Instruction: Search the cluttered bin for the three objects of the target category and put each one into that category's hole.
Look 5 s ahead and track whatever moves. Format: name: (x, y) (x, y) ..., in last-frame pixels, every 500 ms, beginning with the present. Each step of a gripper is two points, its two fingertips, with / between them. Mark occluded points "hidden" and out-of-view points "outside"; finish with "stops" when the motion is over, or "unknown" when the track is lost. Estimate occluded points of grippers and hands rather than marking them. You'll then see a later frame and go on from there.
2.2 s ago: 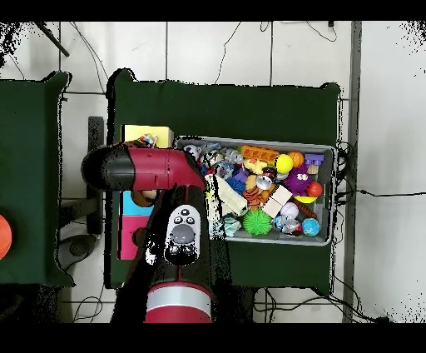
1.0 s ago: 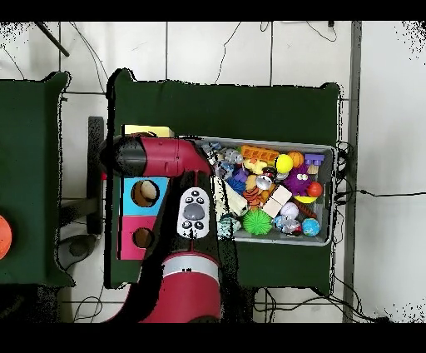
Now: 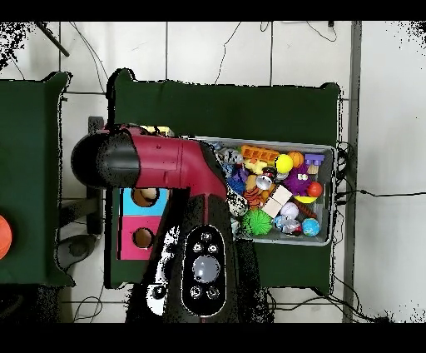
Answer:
gripper: (147, 131)/(147, 131) (152, 127)/(152, 127) (153, 133)/(153, 133) (151, 137)/(151, 137) (137, 143)/(137, 143) (134, 147)/(134, 147) (140, 147)/(140, 147) (142, 147)/(142, 147) (143, 148)/(143, 148) (150, 151)/(150, 151) (148, 151)/(148, 151)

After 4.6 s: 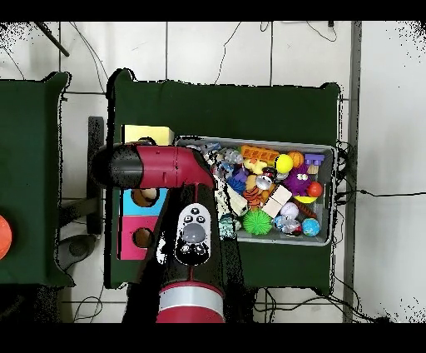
gripper: (151, 151)/(151, 151) (147, 152)/(147, 152) (142, 151)/(142, 151) (145, 148)/(145, 148) (149, 152)/(149, 152) (150, 147)/(150, 147) (149, 146)/(149, 146) (146, 151)/(146, 151) (140, 149)/(140, 149) (142, 146)/(142, 146) (180, 142)/(180, 142)

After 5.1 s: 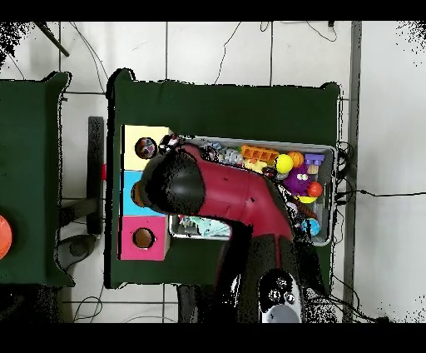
gripper: (190, 141)/(190, 141) (223, 137)/(227, 139) (218, 153)/(233, 158) (207, 158)/(222, 162) (203, 161)/(218, 164) (203, 163)/(217, 166) (201, 166)/(215, 169) (200, 166)/(214, 168) (195, 164)/(209, 166) (188, 171)/(202, 172) (193, 185)/(207, 186)

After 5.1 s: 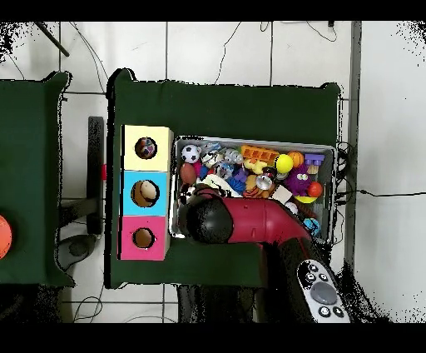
gripper: (196, 187)/(210, 188) (204, 199)/(218, 200) (199, 203)/(212, 204) (196, 212)/(209, 212) (190, 215)/(202, 216) (187, 218)/(200, 218) (186, 220)/(199, 220) (185, 222)/(197, 223) (179, 221)/(191, 221) (181, 214)/(193, 215) (183, 209)/(195, 210)

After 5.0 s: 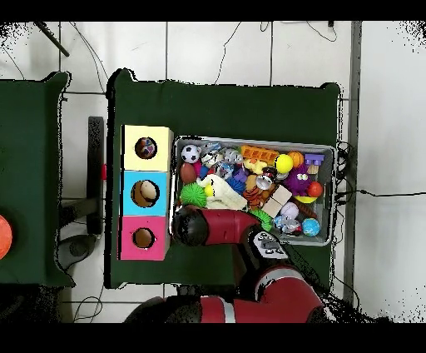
green spiky ball: (194, 196) (194, 195) (196, 193) (199, 191) (201, 187) (203, 180) (218, 172) (237, 168) (236, 165) (226, 159) (225, 151)
light blue cloth: hidden hidden hidden hidden (210, 219) (210, 212) hidden (230, 196) (228, 195) (226, 190) (227, 187)
cream cloth: (223, 198) (223, 197) (224, 196) (224, 195) (224, 193) hidden hidden (228, 183) (226, 183) (222, 180) (218, 179)
gripper: (186, 208)/(192, 209) (188, 208)/(188, 208) (190, 206)/(190, 206) (193, 204)/(193, 204) (194, 197)/(194, 197) (198, 193)/(198, 193) (219, 185)/(219, 185) (237, 183)/(237, 183) (226, 175)/(226, 175) (215, 166)/(230, 169) (212, 164)/(227, 167)

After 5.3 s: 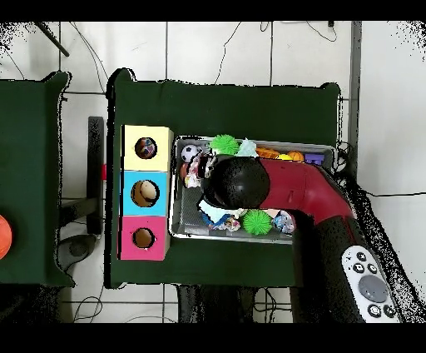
gripper: (212, 164)/(226, 167) (207, 164)/(222, 167) (193, 163)/(208, 164) (189, 163)/(203, 163) (191, 160)/(205, 160) (198, 158)/(199, 158) (199, 158)/(199, 158) (200, 152)/(200, 152) (199, 143)/(199, 143) (194, 145)/(194, 145) (191, 151)/(191, 151)

